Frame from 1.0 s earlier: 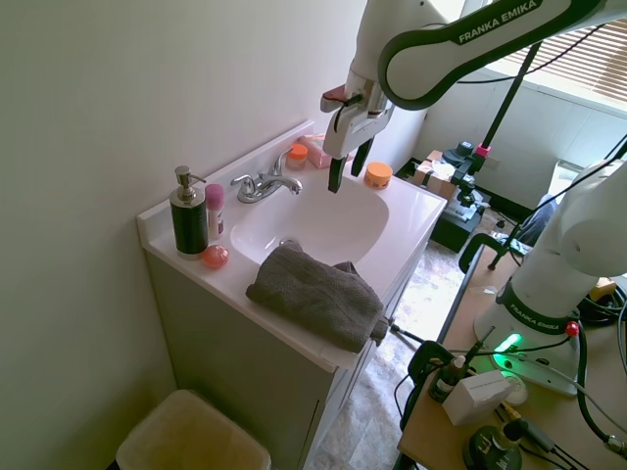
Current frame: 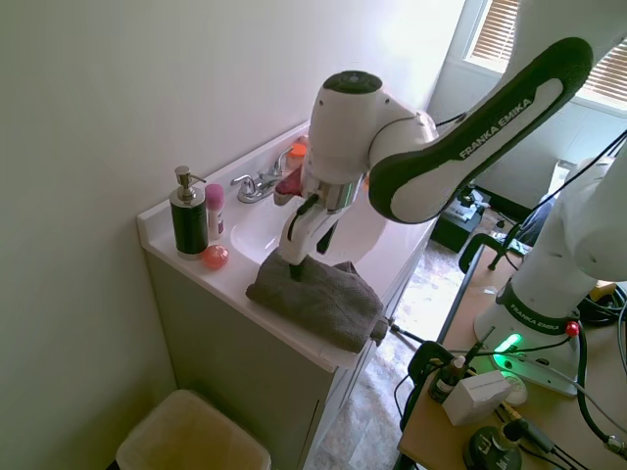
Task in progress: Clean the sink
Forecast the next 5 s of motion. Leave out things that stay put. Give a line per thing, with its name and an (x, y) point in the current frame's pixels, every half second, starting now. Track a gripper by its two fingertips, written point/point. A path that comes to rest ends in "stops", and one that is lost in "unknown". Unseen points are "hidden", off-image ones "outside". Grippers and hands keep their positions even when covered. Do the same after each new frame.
gray towel: (317, 296) (320, 297) (324, 300) (330, 302) (323, 290) (317, 278) (314, 267) (330, 259) (345, 244) (353, 232) (344, 229)
gripper: (321, 250)/(298, 277) (321, 275)/(298, 302) (326, 279)/(304, 306) (323, 284)/(310, 300) (310, 273)/(302, 279) (294, 262)/(284, 264) (309, 272)/(300, 275) (326, 264)/(319, 269) (342, 245)/(337, 250) (347, 225)/(343, 231) (336, 219)/(331, 225)

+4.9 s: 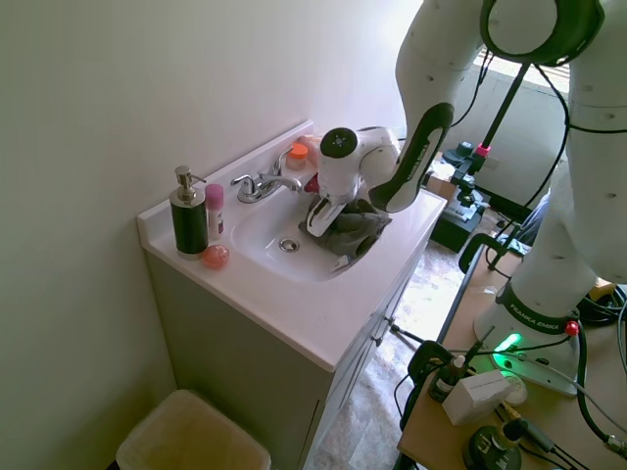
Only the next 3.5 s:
gray towel: (345, 228) (336, 235) (315, 253) (311, 261) (307, 264) (313, 281) (327, 305) (332, 311)
gripper: (338, 219)/(333, 225) (327, 227)/(321, 233) (307, 250)/(301, 256) (303, 263)/(296, 268) (297, 271)/(289, 275) (298, 268)/(291, 273) (321, 295)/(316, 304) (316, 279)/(305, 297)

